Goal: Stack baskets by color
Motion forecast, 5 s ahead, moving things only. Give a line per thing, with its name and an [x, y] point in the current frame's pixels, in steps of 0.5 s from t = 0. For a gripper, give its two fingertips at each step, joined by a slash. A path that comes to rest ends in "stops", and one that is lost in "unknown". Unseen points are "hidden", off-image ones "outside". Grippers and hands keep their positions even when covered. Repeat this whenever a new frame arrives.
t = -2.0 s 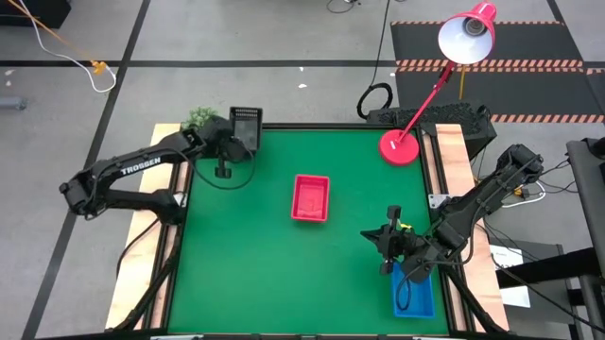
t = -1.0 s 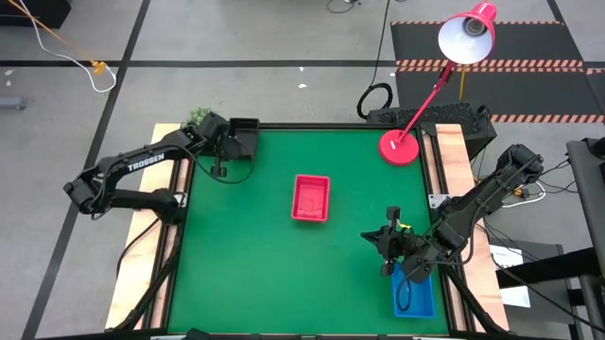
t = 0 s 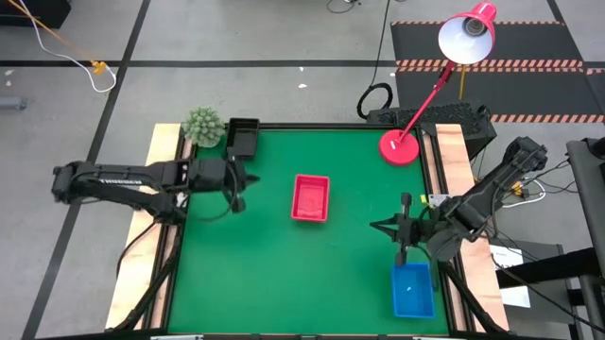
robot's left gripper: [260, 178]/[260, 178] [268, 211]/[268, 211] [264, 214]/[264, 214] [264, 212]/[264, 213] [258, 211]/[258, 211] [248, 212]/[248, 212] [245, 212]/[245, 212] [244, 212]/[244, 212] [244, 209]/[244, 209] [237, 208]/[237, 208] [233, 206]/[233, 206]
robot's right gripper: [371, 223]/[371, 223] [376, 222]/[376, 222] [383, 222]/[383, 222] [381, 221]/[381, 221] [376, 211]/[376, 211] [377, 210]/[377, 210] [384, 208]/[384, 208] [382, 205]/[382, 205] stops

